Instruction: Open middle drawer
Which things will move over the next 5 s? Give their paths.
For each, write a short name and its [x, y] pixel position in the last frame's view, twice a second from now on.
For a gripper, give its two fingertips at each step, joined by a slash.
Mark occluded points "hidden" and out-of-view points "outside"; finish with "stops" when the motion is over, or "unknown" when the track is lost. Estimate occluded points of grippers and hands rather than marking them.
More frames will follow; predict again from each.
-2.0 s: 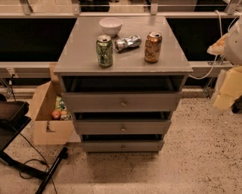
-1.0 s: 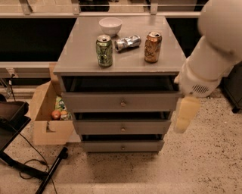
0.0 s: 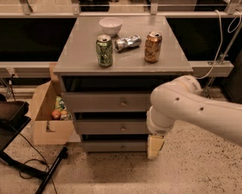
robot gripper: [148, 114]/[152, 158] [144, 122]/[148, 162] [143, 122]/[147, 161] [138, 127]/[140, 163] [137, 127]/[137, 160] [137, 123]/[138, 154] [138, 119]/[140, 147] [138, 117]/[140, 144] [138, 119]/[140, 138] [138, 120]/[140, 131] [139, 121]/[140, 128]

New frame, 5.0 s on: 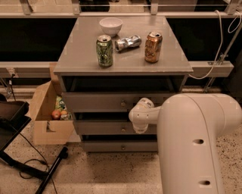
gray drawer with round knob: [123, 123] [123, 123] [123, 123] [123, 123] [123, 124] [123, 123] [123, 123] [123, 123] [123, 123] [123, 131] [123, 135]
robot gripper: [139, 121]/[140, 128] [139, 121]/[140, 128] [139, 121]/[140, 128] [139, 121]/[140, 128] [139, 120]/[140, 133] [138, 118]/[141, 143] [138, 117]/[140, 145] [138, 118]/[139, 145] [138, 120]/[140, 145] [143, 131]/[146, 144] [145, 138]/[148, 145]

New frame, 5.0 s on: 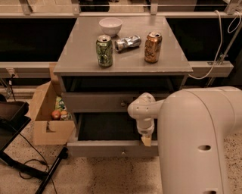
gray drawer with round knob: [123, 135] [123, 130] [123, 124] stops
robot gripper: [145, 138]/[148, 145] [144, 131]/[147, 147] [144, 121]/[145, 155] [144, 120]/[145, 154] [143, 118]/[144, 152] [143, 117]/[142, 148] [143, 116]/[142, 144] [143, 118]/[143, 137] [143, 120]/[143, 134] [143, 122]/[144, 131] [143, 122]/[144, 131]

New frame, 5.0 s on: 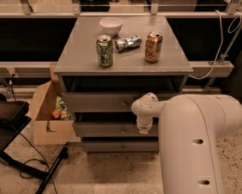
gray drawer with round knob: [123, 124] [123, 126] [123, 129] stops
robot gripper: [143, 122]/[144, 131] [144, 126]/[145, 134] [143, 131]/[146, 144] [149, 130]/[152, 147] [146, 127]/[150, 151] [143, 119]/[144, 156] [143, 119]/[144, 158] [146, 119]/[146, 156] [148, 120]/[148, 155] [150, 124]/[149, 154] [153, 131]/[152, 152]

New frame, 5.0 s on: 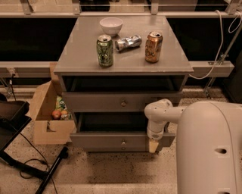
gray drawer with round knob: [123, 130] [123, 134] [123, 137] [123, 137] [123, 138] stops
robot gripper: [153, 131]/[152, 152] [154, 139]/[154, 149] [155, 142]/[155, 153] [155, 146]/[156, 153] [156, 148]/[156, 154] [159, 165]/[160, 171] [166, 192]/[167, 192] [165, 185]/[167, 191] [151, 158]/[155, 184] [147, 139]/[150, 150] [145, 128]/[147, 134]

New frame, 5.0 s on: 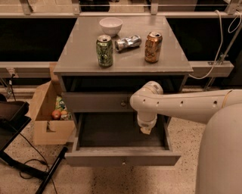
gray drawer with round knob: [123, 139] [123, 139] [123, 139] [123, 139] [123, 139] [123, 142] [123, 143] [123, 143] stops
robot gripper: [145, 128]/[147, 134] [143, 132]/[144, 137] [142, 142]/[143, 146] [142, 147]/[143, 151] [142, 148]/[144, 151] [144, 153]/[146, 156] [144, 155]/[146, 158] [144, 155]/[146, 158] [144, 155]/[146, 158] [144, 153]/[145, 159] [144, 148]/[145, 161]

